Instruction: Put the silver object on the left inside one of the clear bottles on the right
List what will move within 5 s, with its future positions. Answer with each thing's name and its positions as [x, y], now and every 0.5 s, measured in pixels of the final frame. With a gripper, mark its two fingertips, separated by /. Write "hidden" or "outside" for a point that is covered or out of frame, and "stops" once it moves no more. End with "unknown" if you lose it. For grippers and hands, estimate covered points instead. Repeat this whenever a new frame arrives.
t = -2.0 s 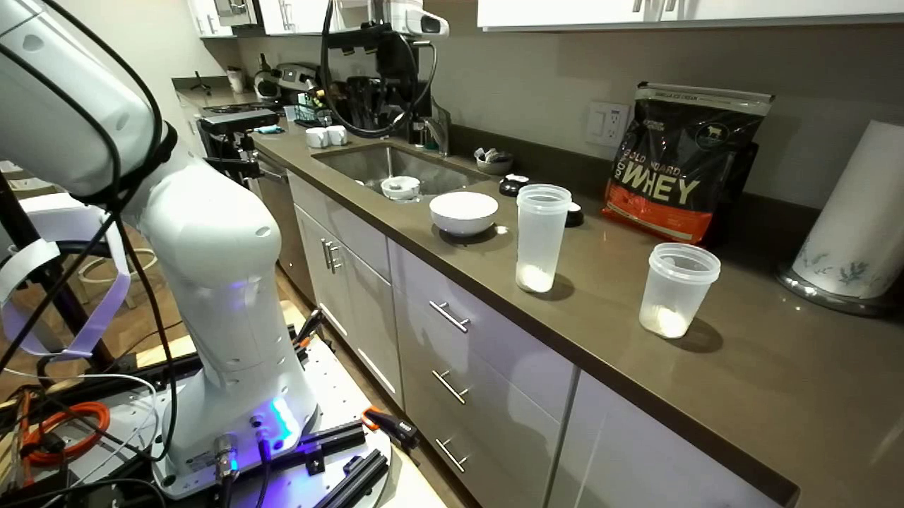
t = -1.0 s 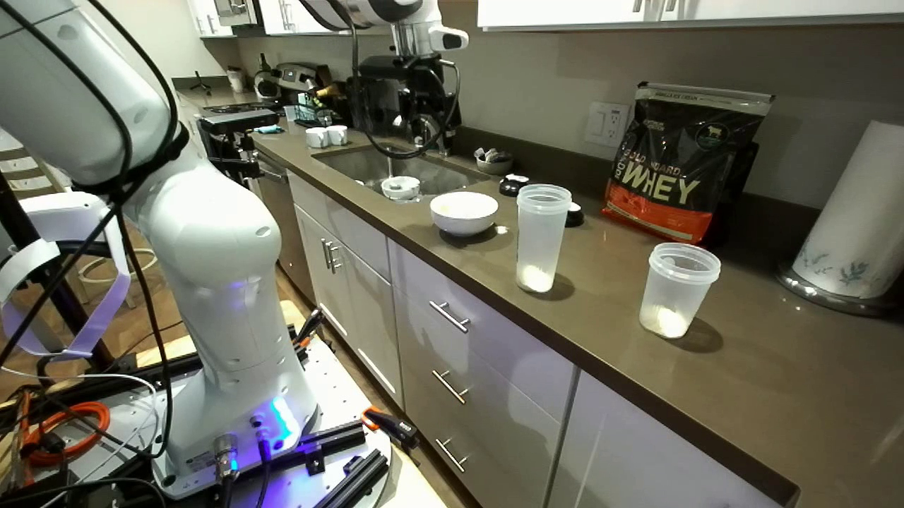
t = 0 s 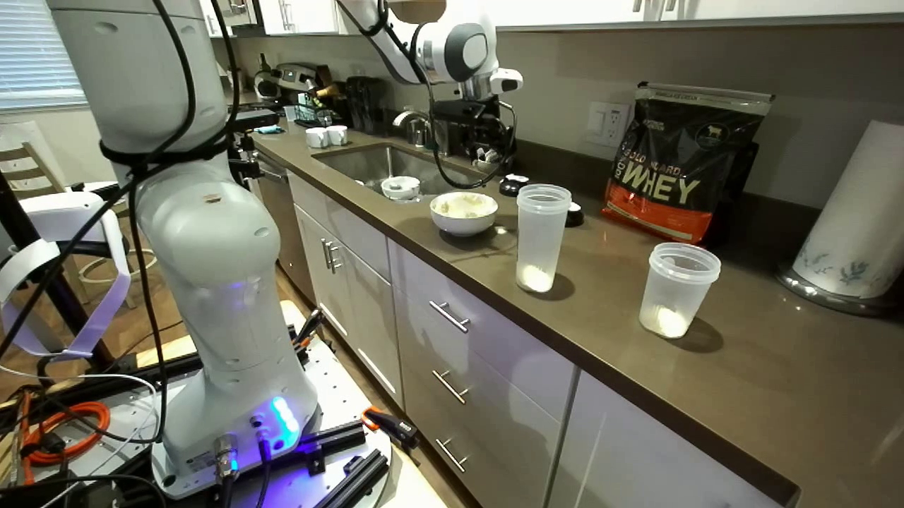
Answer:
gripper: [504, 170]/[476, 164] [515, 180]/[488, 174] [521, 187]/[496, 181] [526, 190]/[503, 185] [531, 198]/[509, 193] [535, 204]/[513, 200] [536, 209]/[517, 206] [537, 214]/[519, 210] [538, 217]/[523, 214] stops

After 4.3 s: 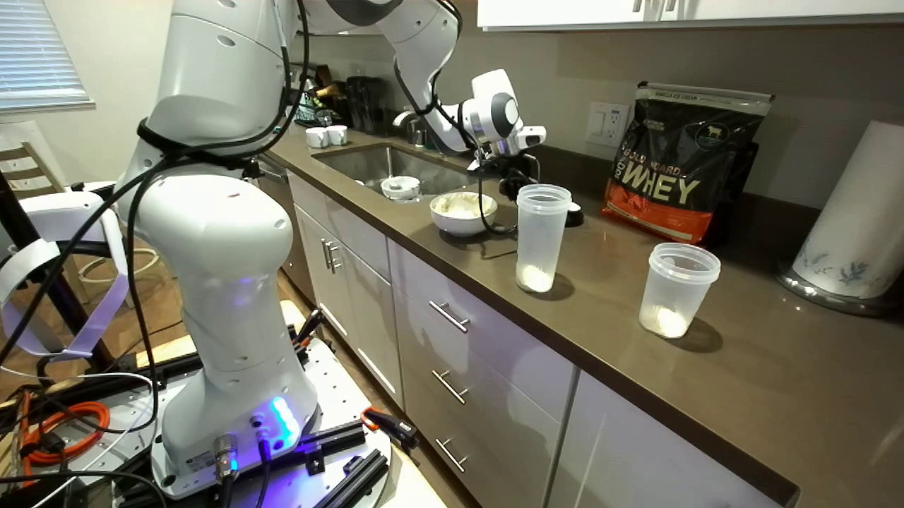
silver wire whisk ball: hidden hidden hidden [524, 195] [522, 188] [519, 182] [515, 172] [507, 161] [504, 155] stops
gripper: [537, 216]/[526, 214] [535, 215]/[528, 213] [532, 204]/[524, 203] [526, 197]/[518, 196] [521, 192]/[514, 191] [521, 184]/[514, 183] [519, 174]/[511, 174] [510, 165]/[503, 165] [508, 159]/[500, 159] stops

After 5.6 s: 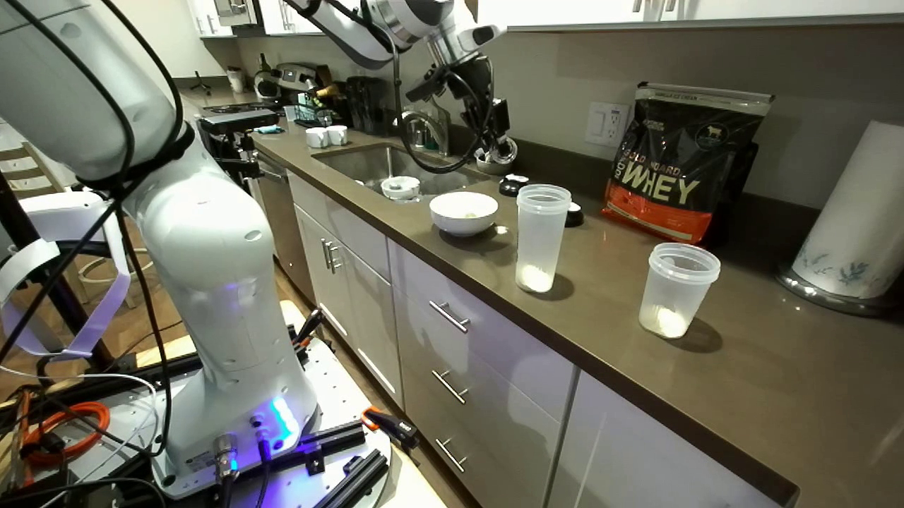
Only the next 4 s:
silver wire whisk ball: [503, 150] [499, 149] [506, 154] [521, 162] [534, 173] [540, 185] [538, 225] [534, 270] [534, 270]
gripper: [506, 154]/[498, 154] [501, 154]/[493, 154] [507, 159]/[500, 158] [522, 167]/[516, 165] [535, 181]/[528, 178] [547, 187]/[540, 184] [558, 182]/[543, 176] [549, 172]/[531, 164] unknown

